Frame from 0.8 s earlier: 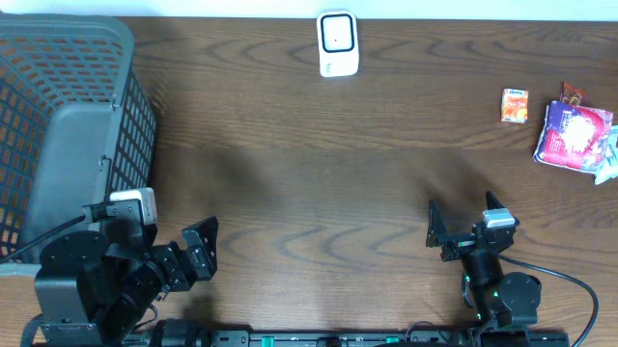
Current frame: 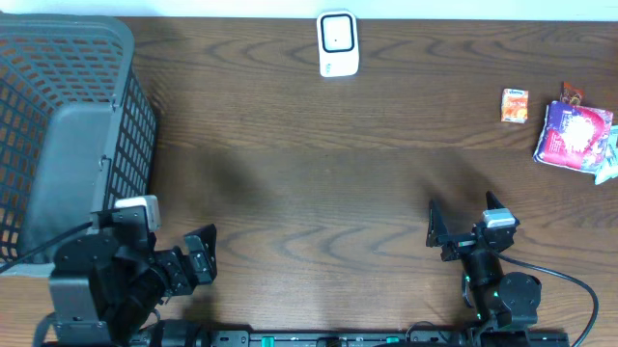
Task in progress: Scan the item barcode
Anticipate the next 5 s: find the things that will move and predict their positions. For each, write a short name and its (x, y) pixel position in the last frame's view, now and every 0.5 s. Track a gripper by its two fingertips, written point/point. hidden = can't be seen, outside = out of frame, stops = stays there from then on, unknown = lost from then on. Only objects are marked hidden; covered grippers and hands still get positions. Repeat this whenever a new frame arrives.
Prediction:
left gripper: (143, 214)/(213, 224) (153, 200)/(218, 210) (162, 189)/(221, 199) (164, 190)/(222, 198) (166, 191)/(222, 196) (166, 192)/(220, 195) (158, 194)/(212, 195) stops

